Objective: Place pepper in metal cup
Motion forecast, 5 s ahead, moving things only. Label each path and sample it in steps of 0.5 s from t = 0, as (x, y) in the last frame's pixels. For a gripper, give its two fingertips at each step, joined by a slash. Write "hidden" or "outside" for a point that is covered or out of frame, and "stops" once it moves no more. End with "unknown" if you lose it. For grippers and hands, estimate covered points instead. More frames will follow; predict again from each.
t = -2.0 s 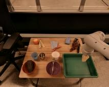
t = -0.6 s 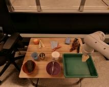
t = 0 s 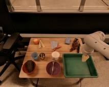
robot's right gripper: (84, 62)/(81, 52) (83, 60)/(80, 50) (77, 55)/(73, 44) (77, 54)/(73, 44) (69, 49)/(66, 40) (64, 49)/(61, 41) (64, 49)/(61, 41) (60, 47)/(57, 40) (58, 49)/(55, 43) (60, 50)/(57, 43) (61, 49)/(59, 43)

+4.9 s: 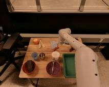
red chili pepper: (57, 48) (57, 48) (57, 48) (57, 48) (56, 49) (56, 47) (55, 44) (54, 43) (51, 45) (48, 46) (45, 47)
robot's right gripper: (61, 49)/(59, 43) (60, 49)/(58, 43) (61, 51)/(58, 44) (61, 51)/(58, 45) (60, 50)/(59, 47) (61, 48)/(61, 48) (62, 43)/(61, 43) (59, 42)/(59, 41) (59, 42)/(58, 41) (52, 44)/(52, 43) (48, 45)/(48, 44)

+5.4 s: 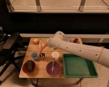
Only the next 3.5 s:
red chili pepper: (43, 48) (40, 48) (41, 48) (41, 48) (41, 50) (41, 52) (41, 54) (41, 55)
robot's right gripper: (48, 45)/(47, 44) (45, 45)/(44, 44) (45, 44)/(44, 44) (45, 45)/(44, 45) (45, 47)/(44, 47) (44, 49)/(44, 49) (45, 53)/(42, 49) (47, 55)/(41, 48)

